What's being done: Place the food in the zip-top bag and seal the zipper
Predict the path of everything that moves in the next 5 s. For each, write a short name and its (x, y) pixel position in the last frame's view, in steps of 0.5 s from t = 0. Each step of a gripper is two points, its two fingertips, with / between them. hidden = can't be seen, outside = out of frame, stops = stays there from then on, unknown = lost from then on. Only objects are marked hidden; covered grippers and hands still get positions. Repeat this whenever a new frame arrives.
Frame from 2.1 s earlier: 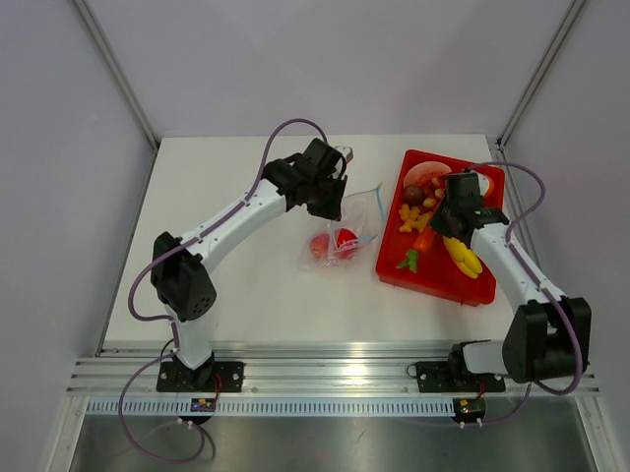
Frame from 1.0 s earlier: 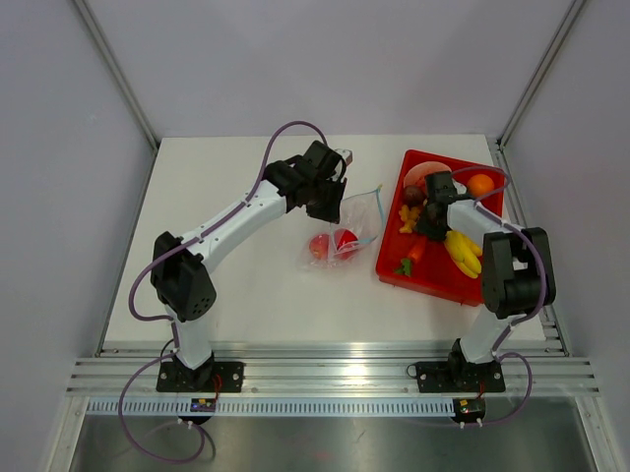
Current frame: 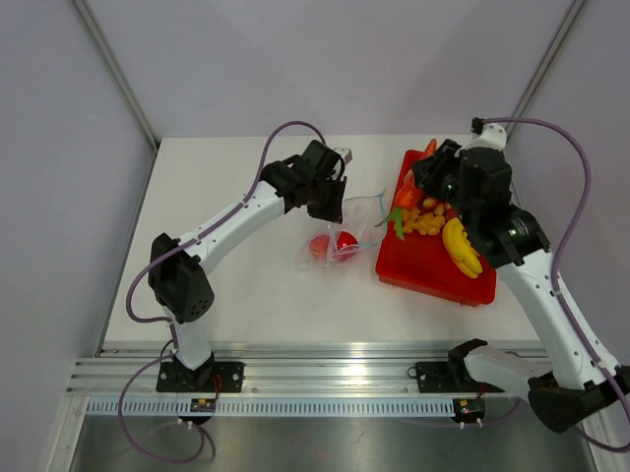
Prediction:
orange carrot with green leaves: (411, 191) (385, 211) (376, 219) (364, 218) (363, 220) (364, 227) (359, 231) (361, 229) (352, 228) (344, 231) (340, 235)
pink peach: (322, 247) (322, 248) (322, 251) (314, 252) (316, 253) (336, 256) (331, 256) (328, 255) (332, 253) stops
robot's left gripper: (341, 220)/(341, 220) (342, 221)/(342, 221) (346, 218)/(346, 218) (348, 212)/(348, 212) (348, 213)/(348, 213) (349, 214)/(349, 214) (350, 216)/(350, 216) (351, 216)/(351, 216) (352, 213)/(352, 213) stops
robot's right gripper: (415, 165)/(424, 168) (390, 187)/(400, 191) (386, 192)/(396, 196) (365, 197)/(375, 200) (366, 200)/(375, 203) (385, 198)/(393, 205) (377, 206)/(384, 214) (375, 216)/(382, 223) (358, 210)/(366, 215) (349, 218)/(358, 222) (347, 215)/(369, 223)

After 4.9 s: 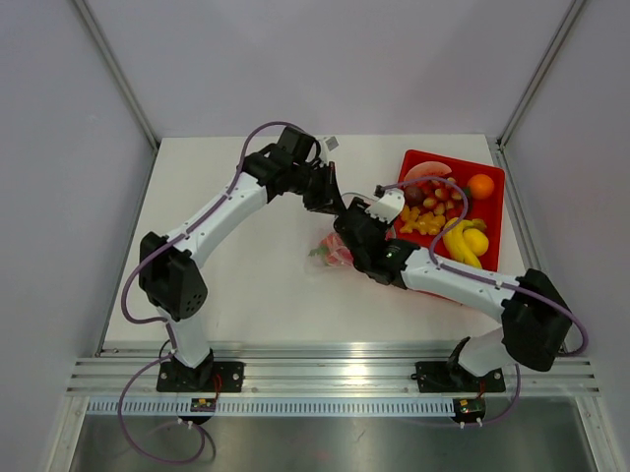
clear zip-top bag: (349, 233) (349, 233) (350, 232) (353, 205) (335, 206) (322, 219) (322, 222) (332, 223) stops
orange carrot with green leaves: (340, 235) (339, 236) (339, 235) (344, 224) (336, 230) (322, 238) (319, 239) (326, 242) stops
pink peach: (332, 249) (332, 249) (333, 248) (357, 240) (328, 235) (307, 244) (303, 247) (308, 246) stops
bright red round fruit: (352, 251) (353, 250) (355, 247) (366, 220) (341, 213) (318, 225) (312, 228) (319, 229) stops
robot's left gripper: (347, 214)/(347, 214) (348, 210)/(348, 210) (346, 212)/(346, 212) (330, 200)/(330, 200) (324, 200)/(324, 200) (322, 211)/(322, 211) (325, 209)/(325, 209) (336, 211)/(336, 211) (338, 214)/(338, 214) (336, 218)/(336, 218) (335, 219)/(335, 219)
robot's right gripper: (346, 215)/(366, 224) (363, 219)/(388, 228) (386, 244)/(387, 244) (362, 196)/(362, 196) (356, 208)/(356, 208) (355, 217)/(362, 218) (395, 185)/(419, 194) (420, 196)/(439, 215) (410, 192)/(421, 216) (411, 185)/(419, 208) (415, 186)/(421, 203)

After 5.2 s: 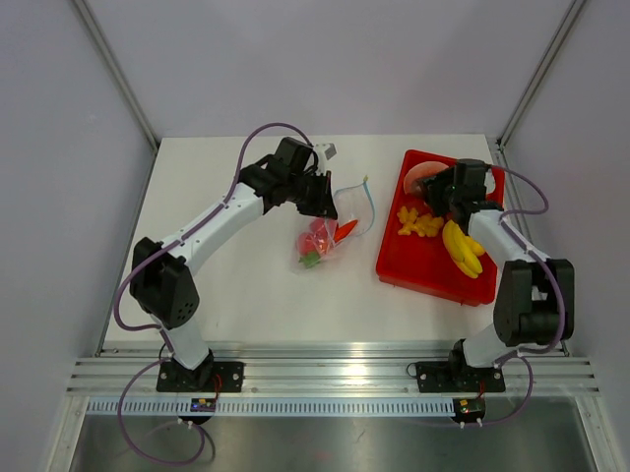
clear zip-top bag: (335, 224) (346, 224) (352, 225) (352, 227) stops
orange carrot with green leaves: (329, 243) (341, 241) (349, 243) (349, 243) (349, 244) (348, 246) (346, 246) stops
dark purple round fruit: (421, 188) (421, 200) (391, 210) (376, 216) (370, 220) (364, 223) (361, 223) stops
yellow lemon: (474, 242) hidden hidden hidden hidden hidden (474, 242) (474, 242) (473, 244) (468, 256) (468, 256)
pink peach: (309, 245) (322, 243) (332, 244) (331, 244) (330, 244) stops
bright red round fruit: (323, 231) (334, 228) (345, 229) (345, 230) (345, 232) stops
robot's left gripper: (337, 216)/(337, 216) (354, 216)/(354, 216) (359, 213)/(359, 213) (358, 215)/(358, 215) (357, 219)/(357, 219) (357, 219)/(357, 219) (351, 217)/(351, 217) (348, 223)/(348, 223) stops
robot's right gripper: (420, 182)/(427, 199) (431, 196)/(442, 211) (383, 204)/(398, 215) (373, 209)/(388, 219) (365, 199)/(388, 212) (404, 190)/(425, 203) (439, 206)/(456, 220) (442, 222)/(461, 234) (440, 231)/(464, 242) (446, 206)/(470, 220) (474, 179)/(492, 202)

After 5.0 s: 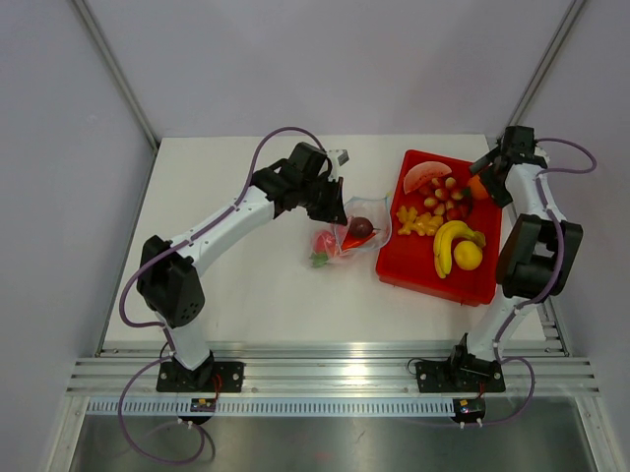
clear zip-top bag: (349, 231) (349, 228) (348, 228) (348, 228) (348, 228) (345, 228) (342, 229) (340, 229) (340, 228) (338, 225) (334, 219)
orange carrot with green leaves: (344, 249) (344, 246) (343, 247) (343, 247) (342, 247) (339, 246) (337, 245) (334, 244) (334, 247) (332, 247) (326, 243)
dark purple round fruit: (360, 228) (358, 224) (359, 226) (359, 227) (358, 227) hidden hidden hidden hidden (350, 224) (341, 219)
orange: (480, 187) (480, 187) (480, 188) (480, 190) (472, 185) (436, 195) (387, 210) (350, 222) (343, 233) (334, 240) (328, 236)
pink peach: (326, 243) (326, 242) (324, 241) (324, 241) (323, 240) (321, 239) (319, 239) (317, 237) (317, 240) (315, 242) (308, 239)
bright red round fruit: (344, 235) (344, 231) (344, 228) (344, 229) (343, 228) (342, 228) (340, 231) (339, 233) (339, 230) (336, 225) (327, 220)
robot's left gripper: (346, 222)/(346, 222) (346, 218)/(346, 218) (343, 218)/(343, 218) (344, 219)/(344, 219) (341, 217)/(341, 217) (343, 215)/(343, 215) (342, 218)/(342, 218) (338, 217)/(338, 217) (338, 212)/(338, 212) (330, 207)/(330, 207) (324, 200)/(324, 200)
robot's right gripper: (474, 177)/(492, 201) (475, 171)/(490, 194) (476, 178)/(490, 201) (478, 181)/(489, 196) (469, 174)/(482, 190) (441, 189)/(460, 202) (361, 216)/(382, 221) (342, 219)/(362, 225) (339, 220)/(365, 228) (397, 215)/(418, 228) (435, 196)/(452, 211)

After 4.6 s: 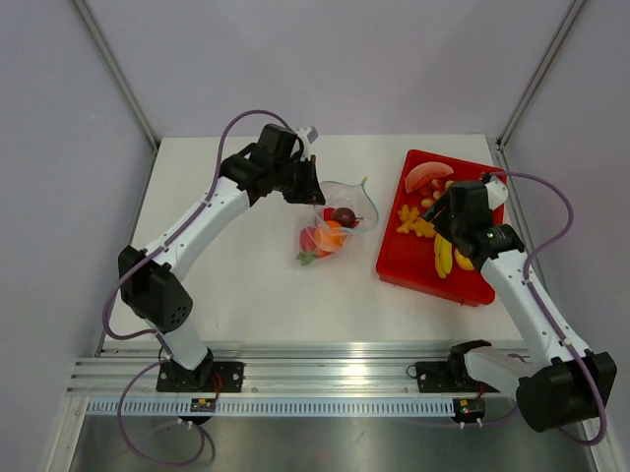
red lychee bunch with leaves: (444, 201) (444, 201) (444, 201) (444, 201) (447, 199) (448, 199) (448, 199) (448, 199) (447, 199) (434, 201) (417, 211)
robot's right gripper: (427, 213)/(446, 229) (436, 192)/(452, 207) (425, 199)/(437, 211) (421, 196)/(435, 211) (425, 201)/(431, 207) (440, 195)/(445, 200) (443, 193)/(456, 205) (438, 190)/(453, 201) (437, 196)/(447, 203) (444, 170)/(455, 178) (394, 228)/(414, 237)

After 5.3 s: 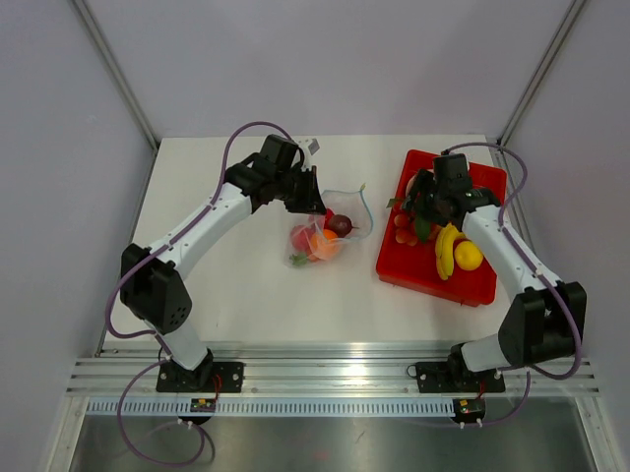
red lychee bunch with leaves: (413, 220) (413, 220) (414, 220) (414, 220) (413, 222) (414, 210) (416, 186) (372, 194) (353, 206) (352, 214) (350, 205)
pink peach: (303, 239) (303, 239) (310, 237) (310, 239) (312, 239) (313, 239) (313, 239) (313, 239) (312, 241) (308, 239) (315, 246)
bright red round fruit: (322, 221) (322, 221) (330, 220) (330, 224) (333, 225) (335, 225) (335, 224) (335, 224) (334, 225) (327, 226) (329, 227)
robot's left gripper: (325, 211)/(325, 211) (325, 211)/(325, 211) (330, 199)/(330, 199) (330, 200)/(330, 200) (330, 203)/(330, 203) stops
robot's right gripper: (403, 207)/(424, 216) (413, 203)/(431, 207) (413, 189)/(433, 191) (412, 189)/(431, 191) (405, 195)/(419, 195) (425, 189)/(425, 189) (436, 157)/(436, 157) (393, 163)/(393, 163) (370, 177)/(370, 177) (367, 190)/(367, 190) (362, 172)/(362, 172)

